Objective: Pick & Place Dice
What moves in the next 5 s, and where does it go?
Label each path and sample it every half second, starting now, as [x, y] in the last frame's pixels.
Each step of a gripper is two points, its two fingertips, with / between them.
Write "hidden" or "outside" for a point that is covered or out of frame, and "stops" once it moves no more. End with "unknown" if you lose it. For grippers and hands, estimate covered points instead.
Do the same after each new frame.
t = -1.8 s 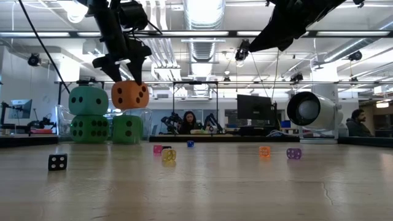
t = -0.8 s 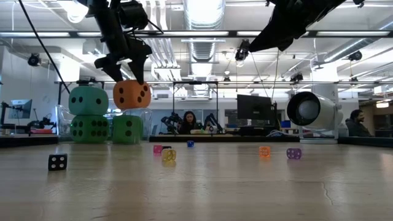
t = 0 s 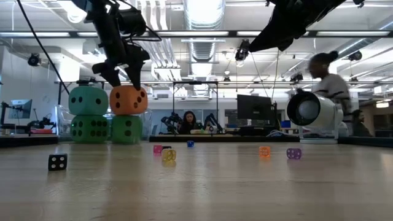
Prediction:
large orange die: [128, 100] [129, 100] [128, 98] [128, 96] [125, 95] [121, 96] [121, 100] stops
robot's left gripper: [122, 93]/[138, 90] [122, 93]/[138, 90] [122, 94]/[138, 90] [120, 91]/[137, 87] [117, 88]/[137, 83] [111, 90]/[132, 86] [113, 92]/[135, 87] [114, 83]/[134, 77] [114, 54]/[128, 45] [119, 35]/[113, 22] [110, 74]/[80, 65]

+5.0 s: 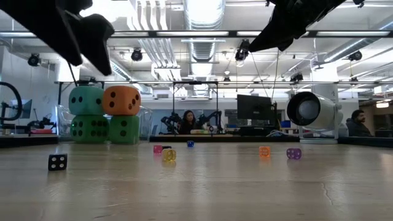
robot's left gripper: [110, 74]/[80, 65] [104, 104]/[61, 96] [100, 104]/[54, 90] [96, 107]/[69, 98] [78, 141]/[36, 146] [80, 148]/[32, 156] [67, 166]/[22, 176] [75, 163]/[33, 173] [70, 164]/[24, 175] [70, 164]/[23, 175] [66, 164]/[40, 171]

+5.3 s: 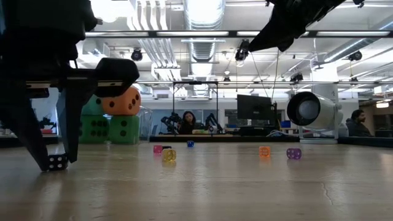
small black die: [57, 162] [77, 150] [97, 138] [138, 91] [154, 62] [143, 68] [132, 74] [125, 79] hidden hidden hidden
robot's left gripper: [70, 163]/[49, 169] [85, 157]/[67, 163] [109, 137]/[96, 142] [151, 89]/[148, 91] [158, 62]/[159, 62] [133, 72]/[136, 71] [128, 79]/[131, 79] [123, 80]/[130, 80] [138, 75]/[144, 72] [150, 50]/[146, 45] [149, 96]/[146, 92]

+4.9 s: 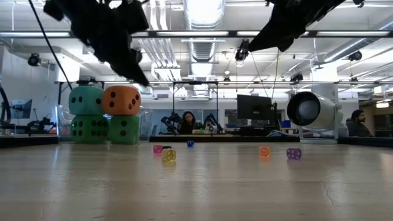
small pink die: [158, 149] [158, 149] [158, 149] [158, 149] [158, 149] [158, 120] [138, 65] [127, 74] hidden hidden hidden
robot's left gripper: [148, 85]/[145, 80] [155, 133]/[152, 133] [162, 141]/[160, 142] [159, 150]/[157, 152] [158, 151]/[157, 152] [159, 122]/[159, 121] [139, 66]/[140, 65] [126, 74]/[128, 74] [115, 79]/[118, 79] [116, 87]/[120, 87] [115, 89]/[120, 89]

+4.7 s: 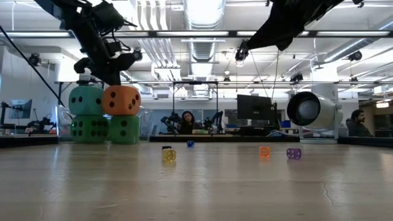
robot's left gripper: [116, 87]/[121, 87] [115, 89]/[120, 89] [116, 89]/[119, 89] [111, 89]/[122, 89] [110, 86]/[121, 86] [105, 90]/[116, 90] [107, 90]/[112, 90] [107, 90]/[113, 90] [108, 87]/[116, 87] [112, 80]/[119, 79] [118, 78]/[124, 76]

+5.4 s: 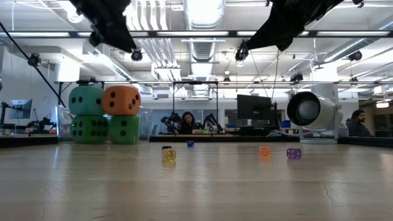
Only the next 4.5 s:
robot's left gripper: [132, 53]/[136, 49] [136, 39]/[137, 32] [155, 71]/[158, 68] [171, 93]/[174, 90] [175, 98]/[179, 96] [175, 99]/[179, 96] [169, 134]/[172, 135] [166, 143]/[169, 144] [166, 146]/[169, 147] [167, 152]/[170, 155]

